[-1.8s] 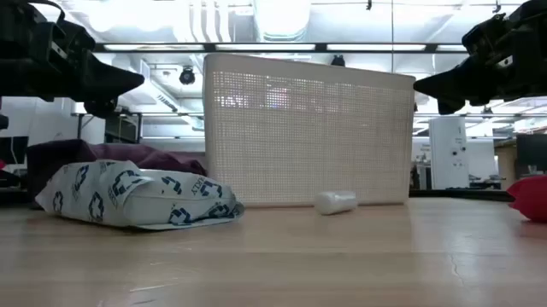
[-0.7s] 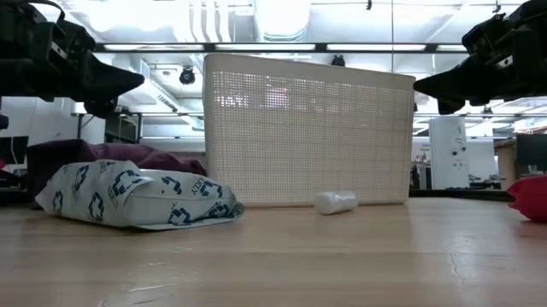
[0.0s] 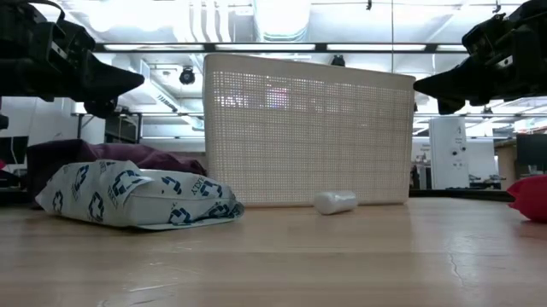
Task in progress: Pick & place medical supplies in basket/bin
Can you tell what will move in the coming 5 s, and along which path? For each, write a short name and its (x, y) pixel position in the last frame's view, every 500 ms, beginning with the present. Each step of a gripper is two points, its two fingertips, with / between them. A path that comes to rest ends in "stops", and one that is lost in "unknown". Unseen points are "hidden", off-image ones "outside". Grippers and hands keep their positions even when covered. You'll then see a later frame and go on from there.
red fabric pouch: (537, 199) (537, 199) (537, 199) (537, 199) (537, 199) (537, 199) (537, 199) (539, 198) (466, 89) (331, 26) hidden
robot's right gripper: (414, 85)/(414, 85) (418, 66)/(418, 66) (408, 72)/(408, 73) outside/(406, 19) (462, 41)/(473, 69) (542, 135)/outside outside outside (456, 125)/(462, 138) outside/(295, 0) (308, 82)/(316, 85)

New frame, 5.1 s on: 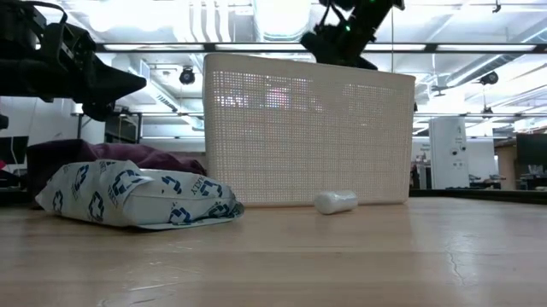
white gauze roll: (336, 202) (336, 202) (336, 202) (336, 202) (336, 202) (337, 202) (333, 173) (316, 100) hidden hidden hidden
robot's right gripper: (314, 93)/(322, 95) (328, 119)/(335, 119) (328, 115)/(344, 117) outside/(282, 19) (321, 106)/(297, 104) (345, 200)/(320, 192) (344, 198)/(337, 197) outside (314, 77)/(316, 77) (319, 116)/(324, 117) (305, 94)/(315, 100)

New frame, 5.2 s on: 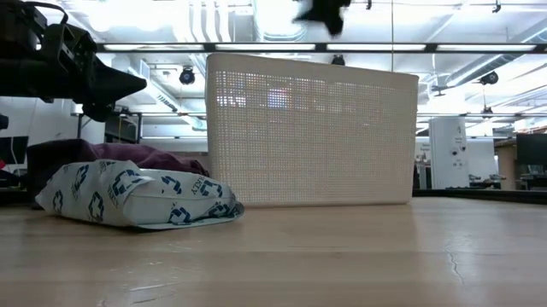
robot's left gripper: (143, 87)/(143, 87) (143, 87)/(143, 87) (144, 87)/(143, 85) (142, 48)/(137, 37) (147, 2)/outside (161, 10)/outside (126, 23)/(106, 1) (113, 70)/(87, 45) (139, 140)/(118, 127) (133, 151)/(111, 143) (131, 147)/(109, 139)
robot's right gripper: (287, 9)/(290, 23) outside/(380, 10) (415, 40)/(415, 40) (410, 56)/(410, 56) (409, 59)/(409, 59) (409, 59)/(409, 59) (409, 61)/(409, 61) (406, 66)/(406, 66) stops

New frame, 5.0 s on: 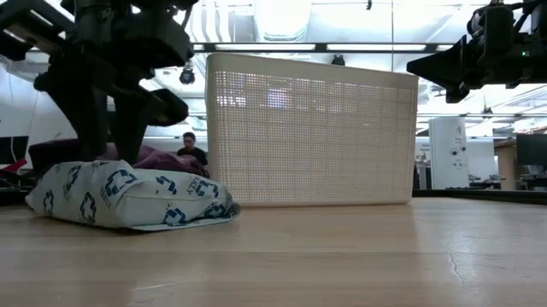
white packet with blue logos: (131, 196) (130, 196) (130, 197) (128, 197) (123, 184) (151, 124) (204, 72) (257, 21) hidden hidden hidden
robot's left gripper: (131, 147)/(109, 139) (111, 145)/(82, 137) (108, 161)/(78, 156) (94, 185)/(71, 184) (99, 164)/(99, 164) (145, 51)/(144, 51) outside outside (266, 64)/(266, 64) (253, 109)/(254, 109) (263, 75)/(265, 76)

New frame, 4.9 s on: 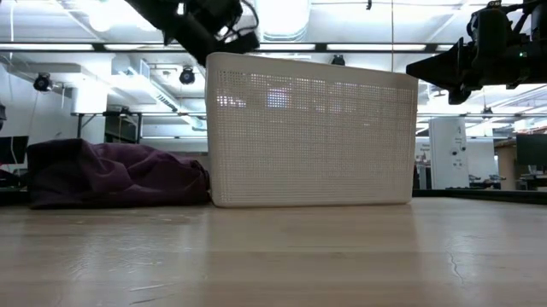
robot's left gripper: (259, 94)/(260, 96) outside (162, 0)/outside outside outside outside outside outside outside (240, 27)/(240, 18) (265, 66)/(269, 65)
robot's right gripper: (406, 70)/(406, 70) (406, 70)/(406, 70) (405, 80)/(405, 80) (406, 89)/(406, 89) (406, 89)/(406, 89) (406, 89)/(406, 89) (406, 89)/(406, 89) (406, 89)/(406, 89) (406, 89)/(406, 89) (406, 89)/(406, 89) (408, 104)/(408, 104)

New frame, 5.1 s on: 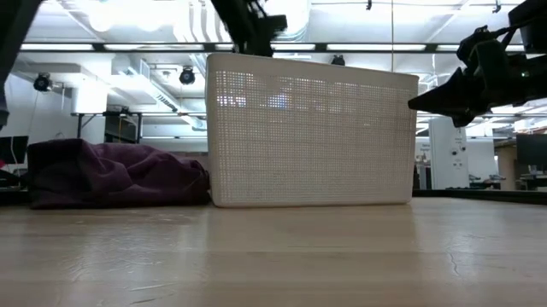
robot's left gripper: (266, 81)/(270, 81) (261, 141)/(262, 143) (262, 142)/(263, 145) (296, 41)/(298, 33) outside (160, 29)/(160, 29) (145, 79)/(145, 79) (144, 84)/(144, 84) stops
robot's right gripper: (408, 104)/(408, 104) (409, 110)/(409, 110) (409, 110)/(409, 110) (409, 109)/(409, 109) (409, 109)/(409, 109) (407, 94)/(407, 94) (416, 71)/(416, 71) (430, 47)/(430, 47) (434, 45)/(434, 45) (433, 53)/(433, 53) (433, 54)/(433, 54)

